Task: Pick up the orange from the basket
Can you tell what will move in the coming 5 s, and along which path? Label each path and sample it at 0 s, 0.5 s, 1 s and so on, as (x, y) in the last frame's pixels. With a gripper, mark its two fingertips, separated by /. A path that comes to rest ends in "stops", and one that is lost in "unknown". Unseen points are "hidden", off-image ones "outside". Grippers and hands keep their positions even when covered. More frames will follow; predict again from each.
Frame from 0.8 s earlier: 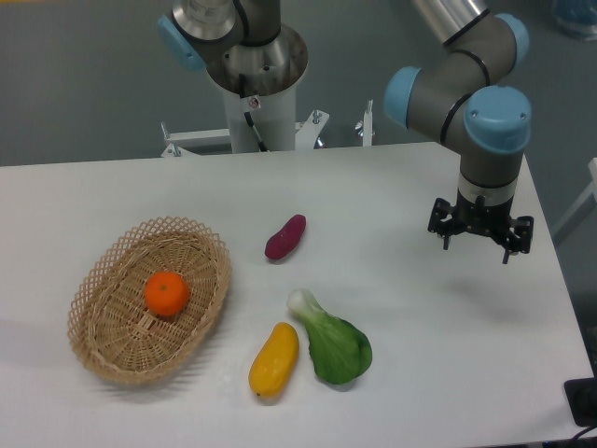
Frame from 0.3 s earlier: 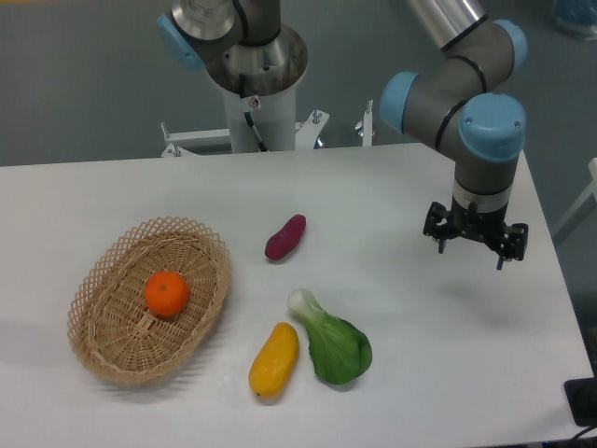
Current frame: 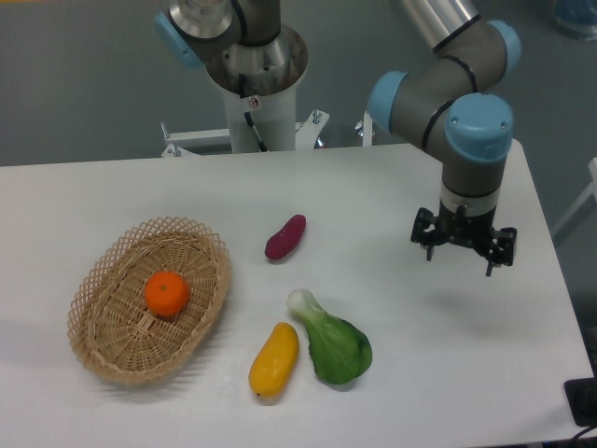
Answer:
orange: (167, 293) (167, 293) (167, 293) (167, 293) (167, 293) (167, 293) (167, 293) (166, 293) (164, 293) (196, 288) (296, 282)
gripper: (487, 270)/(433, 256) (458, 291)/(405, 280) (386, 317)/(335, 301) (291, 314)/(238, 298) (181, 300)/(133, 276) (190, 295)/(144, 273) (185, 296)/(142, 273) (187, 299)/(144, 278) (173, 296)/(159, 290) (189, 290)/(174, 284) (294, 290)/(276, 285)

